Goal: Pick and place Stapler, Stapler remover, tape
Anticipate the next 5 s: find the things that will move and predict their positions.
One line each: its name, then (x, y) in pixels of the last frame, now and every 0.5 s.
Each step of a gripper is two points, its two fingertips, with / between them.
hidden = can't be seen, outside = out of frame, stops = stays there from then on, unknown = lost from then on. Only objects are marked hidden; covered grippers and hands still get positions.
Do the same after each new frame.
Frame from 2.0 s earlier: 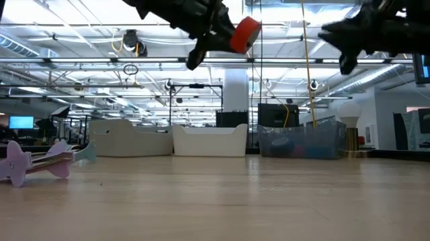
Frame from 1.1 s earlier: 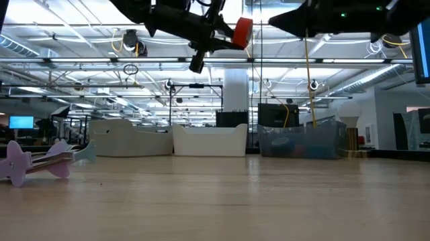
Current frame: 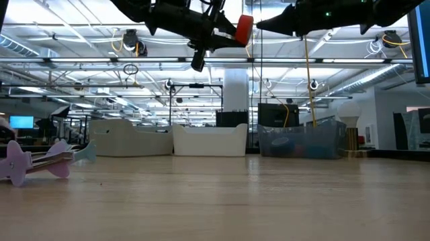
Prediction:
robot's right gripper: (256, 26)/(257, 27) (251, 23)/(252, 24) (249, 20)/(251, 20) (249, 21)/(251, 21) (249, 21)/(251, 21) (248, 21)/(250, 21) (246, 27)/(248, 27) (246, 28)/(248, 28) (247, 33)/(248, 33) (248, 44)/(250, 42) (247, 34)/(249, 32)

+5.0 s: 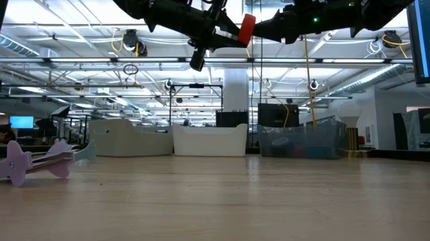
red tape roll: (247, 30) (247, 26) (248, 24) (248, 22) (250, 36) (269, 58) (292, 104) (300, 123) (306, 130) (308, 133) (309, 137)
robot's left gripper: (247, 44)/(249, 39) (247, 43)/(249, 38) (247, 43)/(250, 37) (246, 48)/(252, 32) (240, 56)/(248, 32) (222, 82)/(234, 62) (215, 90)/(228, 73) (217, 89)/(230, 72) (217, 89)/(230, 74) (210, 54)/(217, 38) (175, 36)/(176, 15)
robot's right gripper: (247, 34)/(249, 32) (246, 25)/(247, 25) (246, 22)/(246, 22) (247, 23)/(247, 24) (249, 38)/(249, 39) (269, 54)/(270, 54) (291, 99)/(292, 98) (302, 123)/(302, 122) (307, 128)/(306, 127) (308, 132)/(308, 131) (308, 135)/(308, 134)

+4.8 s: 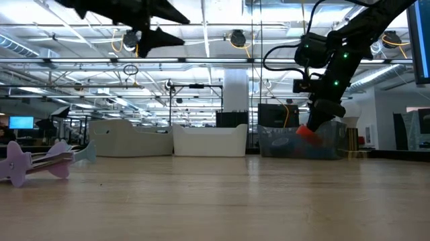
red tape roll: (308, 135) (310, 142) (312, 146) stops
robot's left gripper: (186, 43)/(190, 24) (168, 33)/(169, 11) (168, 31)/(168, 7) (164, 24)/outside (155, 24)/outside (92, 117)/(111, 96) (108, 114)/(129, 92) (87, 137)/(115, 121) (81, 131)/(109, 123) (73, 137)/(102, 129) (72, 137)/(101, 129)
robot's right gripper: (308, 135)/(308, 134) (309, 136)/(308, 135) (295, 118)/(296, 116) (297, 54)/(298, 56) (321, 28)/(321, 28) (336, 16)/(336, 16) (335, 16)/(335, 16) (335, 16)/(335, 16) (335, 16)/(335, 16) (335, 17)/(335, 17) (333, 38)/(333, 38)

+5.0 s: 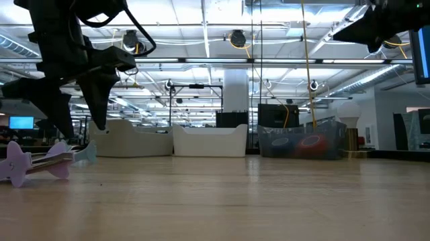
light blue staple remover: (81, 153) (81, 153) (81, 153) (81, 153) (83, 153) (87, 154) (95, 148) (102, 143) (157, 93) (196, 48) (195, 55)
robot's left gripper: (72, 137)/(101, 129) (73, 137)/(102, 129) (83, 137)/(110, 131) (81, 149)/(111, 143) (83, 150)/(112, 145) (92, 148)/(105, 146) (101, 146)/(102, 146) (107, 134)/(107, 134) (152, 87)/(152, 87) (198, 29)/(198, 29) (193, 47)/(193, 47)
robot's right gripper: (333, 38)/(333, 38) (334, 48)/(334, 48) (329, 53)/(329, 53) stops

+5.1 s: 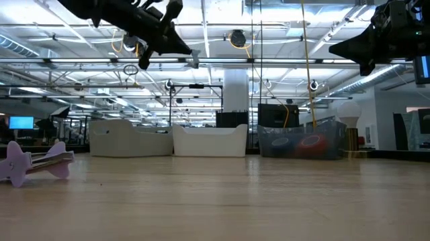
light blue staple remover: (193, 58) (194, 66) (208, 98) (207, 126) (209, 133) (210, 133) hidden hidden hidden hidden hidden
robot's left gripper: (192, 50)/(192, 50) (193, 58)/(193, 58) (208, 90)/(208, 90) (209, 119)/(209, 119) (209, 125)/(209, 125) (209, 130)/(209, 130) (199, 134)/(199, 134) (198, 139)/(198, 139) (199, 140)/(199, 140) (196, 136)/(197, 139) (200, 76)/(204, 76)
robot's right gripper: (329, 51)/(329, 51) (329, 51)/(329, 51) (328, 53)/(328, 53) (328, 53)/(328, 53) (329, 64)/(329, 64) stops

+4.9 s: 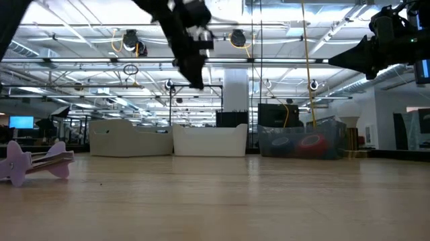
pink stapler: (35, 163) (35, 163) (35, 163) (35, 163) (35, 163) (32, 163) (28, 163) (25, 163) stops
robot's left gripper: (198, 91)/(202, 93) (200, 35)/(203, 28) (171, 4)/outside (112, 61)/(99, 49) (84, 121)/(65, 115) (71, 146)/(51, 140) (58, 174)/(38, 170) (47, 172)/(27, 165) (57, 152)/(40, 145) (64, 154)/(45, 147) (61, 155)/(41, 150)

